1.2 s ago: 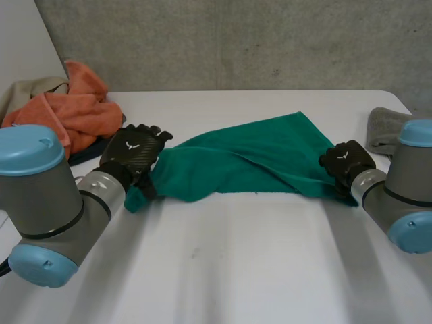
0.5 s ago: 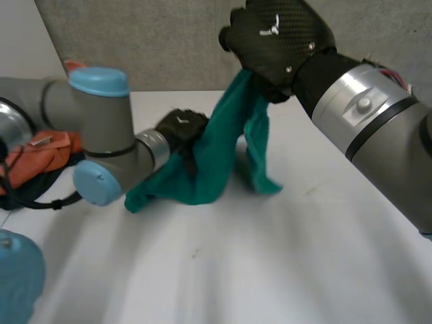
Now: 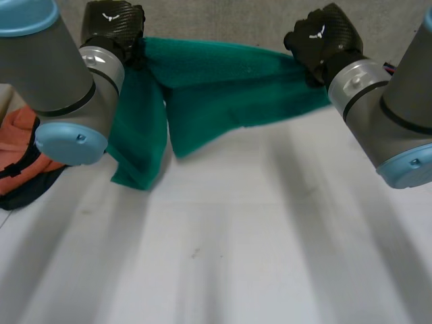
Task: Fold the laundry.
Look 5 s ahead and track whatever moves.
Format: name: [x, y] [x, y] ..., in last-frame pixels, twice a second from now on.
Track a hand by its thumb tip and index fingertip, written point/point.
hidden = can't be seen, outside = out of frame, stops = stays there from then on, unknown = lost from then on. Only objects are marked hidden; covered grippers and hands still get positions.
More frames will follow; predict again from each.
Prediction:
green towel: [203, 98] [204, 139] [206, 180] [205, 181] [209, 184] [213, 188] [215, 188] [217, 185] [228, 170] [235, 140] [226, 49]
left robot hand: [139, 66]/[142, 51] [128, 143]/[135, 118] [117, 219]/[128, 185] [112, 223]/[129, 190] [110, 221]/[127, 188] [106, 221]/[123, 188] [106, 222]/[124, 193] [108, 195]/[122, 177] [90, 143]/[100, 130] [74, 92]/[81, 83] [67, 45]/[72, 36]
right robot hand: [311, 80]/[298, 61] [310, 134]/[298, 116] [308, 188]/[297, 171] [306, 194]/[294, 178] [314, 193]/[302, 177] [322, 192]/[309, 177] [318, 197]/[306, 182] [322, 193]/[309, 177] [351, 149]/[337, 134] [375, 102]/[361, 87] [381, 39]/[373, 22]

